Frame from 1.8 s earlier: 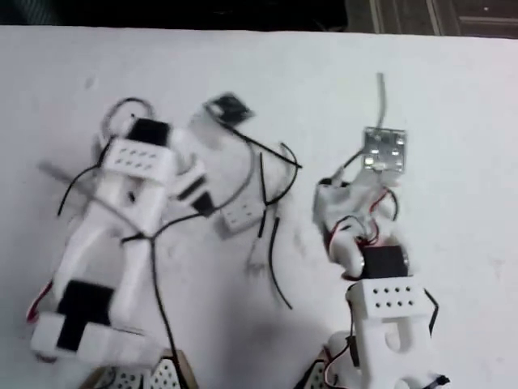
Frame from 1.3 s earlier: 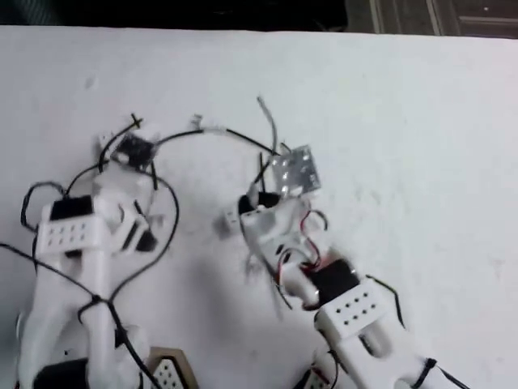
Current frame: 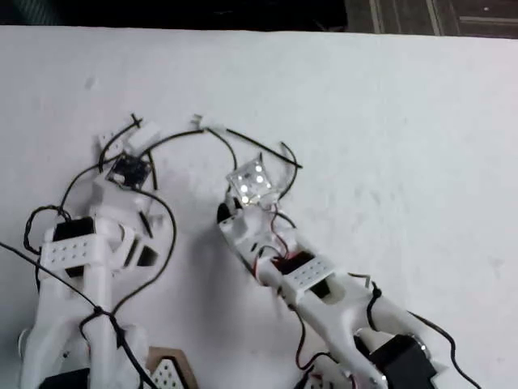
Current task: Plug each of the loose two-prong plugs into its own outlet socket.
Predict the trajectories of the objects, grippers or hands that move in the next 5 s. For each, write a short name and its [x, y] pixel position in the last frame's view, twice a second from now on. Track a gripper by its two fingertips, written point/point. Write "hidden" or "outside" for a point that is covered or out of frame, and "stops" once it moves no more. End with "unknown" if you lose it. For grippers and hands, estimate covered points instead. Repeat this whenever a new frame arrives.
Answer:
white outlet socket with black cord: [253, 207] [253, 207] [252, 207] [251, 206] [251, 205] [253, 207] [254, 208] [257, 209] [259, 210] [259, 204] [268, 168]
right gripper: [222, 206]/[236, 200] [227, 203]/[240, 198] [226, 206]/[239, 200] [225, 208]/[238, 202] [224, 210]/[237, 204] [225, 209]/[238, 205] [227, 209]/[240, 206] [232, 214]/[243, 209] [234, 215]/[245, 208] [234, 204]/[246, 199] [256, 135]/[269, 131]

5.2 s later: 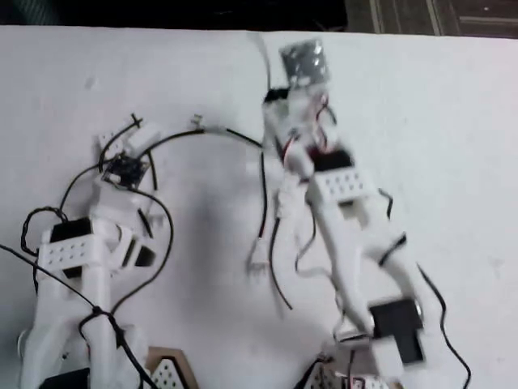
white outlet socket with black cord: [274, 148] [261, 150] [261, 150] [262, 151] [277, 139] [309, 125] [320, 155] [322, 162] stops
white two-prong plug with black cord: [230, 133] [230, 133] [230, 133] [230, 133] [232, 127] [235, 120] stops
left gripper: [151, 263]/[120, 228] [151, 264]/[120, 228] [151, 264]/[120, 228] [151, 264]/[120, 228] [151, 264]/[120, 228] [151, 264]/[120, 228] [151, 264]/[120, 228] [151, 264]/[120, 228] [126, 252]/[95, 217] [108, 239]/[77, 205] [108, 227]/[80, 194]
right gripper: [270, 94]/[283, 92] [287, 86]/[299, 83] [288, 100]/[301, 97] [289, 114]/[303, 112] [310, 96]/[325, 93] [350, 63]/[365, 60] [389, 82]/[406, 79] [369, 137]/[392, 137] [326, 189]/[345, 187] [298, 221]/[315, 217] [301, 225]/[318, 220]

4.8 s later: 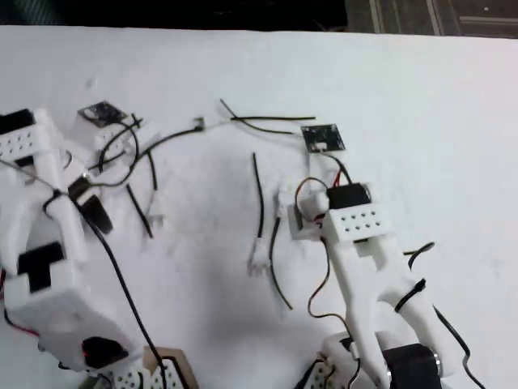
white outlet socket with black cord: [105, 178] [105, 178] [105, 178] [105, 177] [95, 166] [85, 155] [146, 178] [208, 244] [218, 261] [219, 252] [222, 242]
white outlet socket with black cord: [131, 146] [131, 146] [131, 146] [131, 146] [139, 151] [147, 156] [155, 159] stops
left gripper: [108, 233]/[79, 199] [108, 218]/[83, 188] [125, 220]/[93, 194] [116, 229]/[93, 208] [100, 212]/[79, 191] [83, 195]/[65, 174] [146, 211]/[129, 188] [213, 256]/[194, 239] [200, 256]/[175, 228] [209, 251]/[187, 226] [229, 248]/[211, 230]
right gripper: [299, 225]/[316, 220] [303, 224]/[320, 220] [303, 224]/[320, 220] [303, 224]/[320, 220] [307, 223]/[324, 219] [312, 222]/[329, 219] [316, 221]/[333, 219] [326, 222]/[344, 220] stops

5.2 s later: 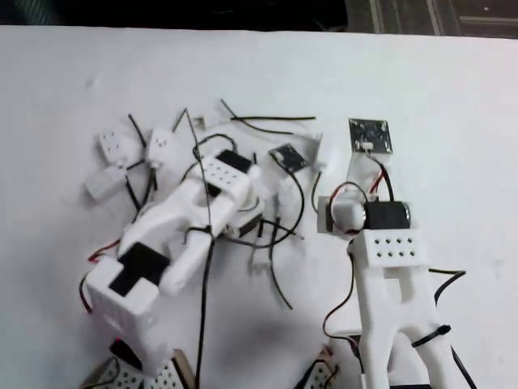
white outlet socket with black cord: [223, 237] [204, 196] [199, 277] [196, 272] [196, 272] [196, 270] [202, 246] [207, 215] [209, 227] [206, 235] [208, 235]
left gripper: [236, 246]/[220, 232] [217, 213]/[202, 193] [193, 283]/[176, 261] [181, 288]/[168, 261] [185, 300]/[172, 261] [187, 302]/[175, 262] [195, 272]/[182, 243] [206, 242]/[189, 216] [208, 250]/[191, 229] [206, 250]/[180, 224] [185, 241]/[159, 212]

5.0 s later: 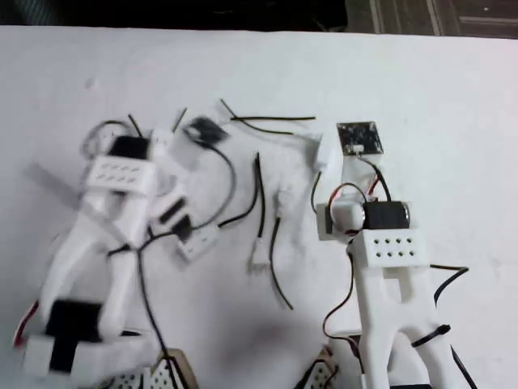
white two-prong plug with black cord: [260, 237] [260, 237] [260, 237] [260, 237] [260, 237] [260, 237] [256, 241] [254, 246] [252, 246] [240, 223] [224, 211]
white two-prong plug with black cord: [280, 219] [280, 219] [280, 219] [280, 219] [280, 219] [280, 219] [280, 219] [277, 219] hidden [254, 218] [254, 218]
left gripper: [185, 241]/[159, 212] [152, 264]/[124, 237] [133, 279]/[103, 253] [132, 281]/[102, 257] [132, 283]/[100, 261] [132, 283]/[100, 261] [132, 283]/[100, 261] [132, 283]/[100, 261] [133, 284]/[101, 262] [124, 286]/[90, 266] [110, 282]/[76, 267]
right gripper: [329, 226]/[347, 222] [286, 236]/[304, 228] [259, 246]/[276, 234] [254, 255]/[273, 241] [248, 264]/[270, 247] [244, 264]/[272, 245] [252, 268]/[275, 248] [257, 274]/[275, 256] [257, 274]/[272, 259] [249, 252]/[263, 240] [230, 241]/[245, 229]

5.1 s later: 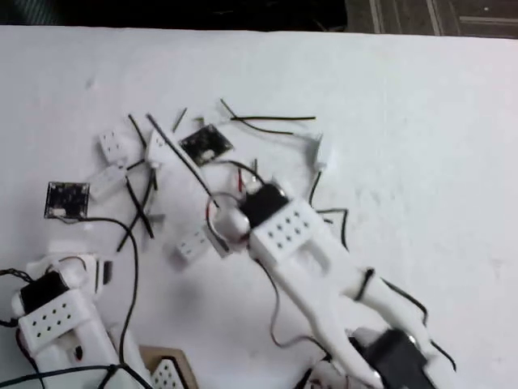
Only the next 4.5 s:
white two-prong plug with black cord: [220, 209] [205, 221] [195, 225] [188, 225] [181, 227] [179, 226] [181, 224] stops
right gripper: [226, 239]/[241, 227] [203, 238]/[218, 227] [189, 238]/[203, 228] [181, 239]/[196, 230] [175, 241]/[190, 231] [173, 240]/[188, 231] [175, 238]/[190, 229] stops

